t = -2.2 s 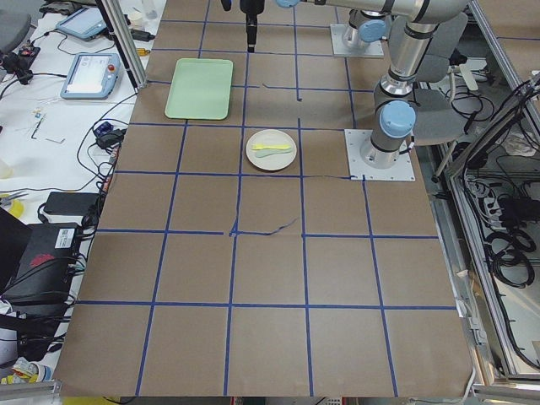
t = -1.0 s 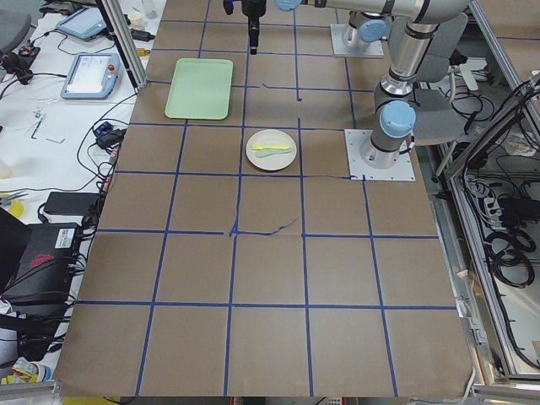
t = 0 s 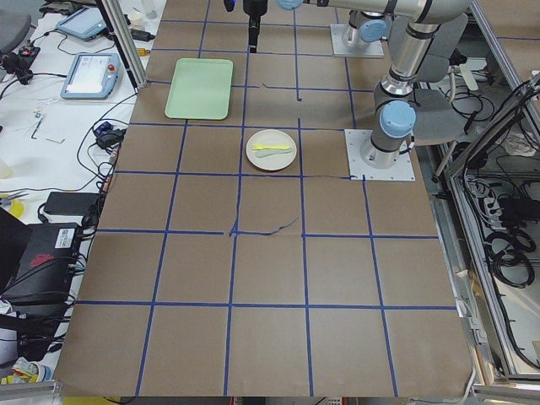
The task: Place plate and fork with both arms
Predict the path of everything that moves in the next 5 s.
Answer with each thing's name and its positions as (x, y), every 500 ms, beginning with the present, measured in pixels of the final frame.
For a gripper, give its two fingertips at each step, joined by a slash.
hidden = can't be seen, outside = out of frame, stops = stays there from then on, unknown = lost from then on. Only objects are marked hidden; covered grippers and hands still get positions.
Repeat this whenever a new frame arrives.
white round plate: (271, 149) (271, 149) (271, 149) (271, 149) (271, 149) (271, 149) (266, 144) (248, 124) (231, 106) (217, 95) (203, 85)
yellow plastic fork: (271, 147) (271, 147) (271, 147) (271, 147) (271, 147) (271, 147) (267, 142) (249, 122) (235, 106) hidden hidden
pale green spoon: (273, 153) (273, 153) (273, 153) (273, 153) (273, 153) (273, 153) (268, 148) (250, 127) (236, 111) hidden hidden
robot's left gripper: (253, 54)/(255, 38) (253, 56)/(255, 40) (256, 94)/(257, 77) (270, 148)/(269, 130) (280, 174)/(276, 156) (280, 175)/(276, 166) (277, 171)/(277, 170) (260, 153)/(260, 152) (225, 122)/(225, 121) (202, 100)/(202, 99) (202, 101)/(202, 100)

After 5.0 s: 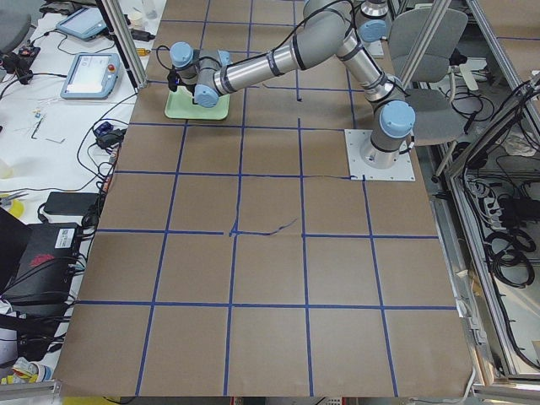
robot's left gripper: (202, 102)/(202, 101) (202, 106)/(203, 95) (224, 97)/(224, 81) (255, 72)/(253, 56) (265, 66)/(263, 50) stops
robot's right gripper: outside outside outside outside outside (217, 35)/(216, 22) (204, 70)/(204, 57) (204, 81)/(207, 70) (207, 84)/(209, 76) (209, 87)/(211, 80) (208, 87)/(209, 81)

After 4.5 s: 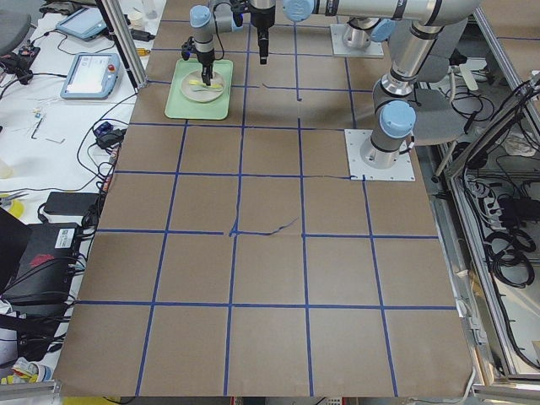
yellow plastic fork: (204, 84) (204, 84) (204, 84) (204, 84) (204, 84) (204, 84) (204, 82) (204, 75) (206, 64) (207, 66) (208, 68)
robot's right gripper: (209, 87)/(211, 80) (208, 87)/(210, 81) (206, 86)/(208, 80) (205, 87)/(207, 80) (205, 88)/(207, 82) (206, 89)/(207, 84) (206, 87)/(207, 85) (205, 75)/(205, 72) (208, 67)/(208, 65) (210, 71)/(211, 68) (216, 53)/(216, 41)

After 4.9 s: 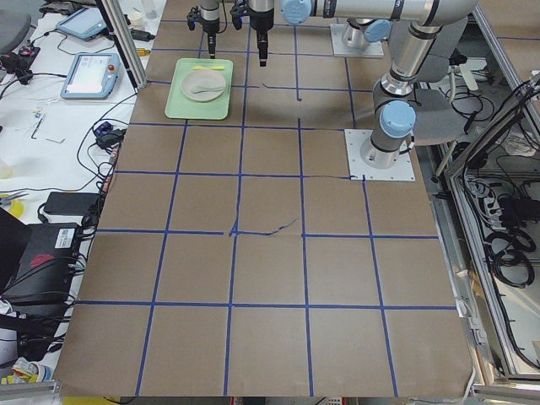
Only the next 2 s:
robot's right gripper: (213, 60)/(213, 51) (237, 13)/outside outside stops

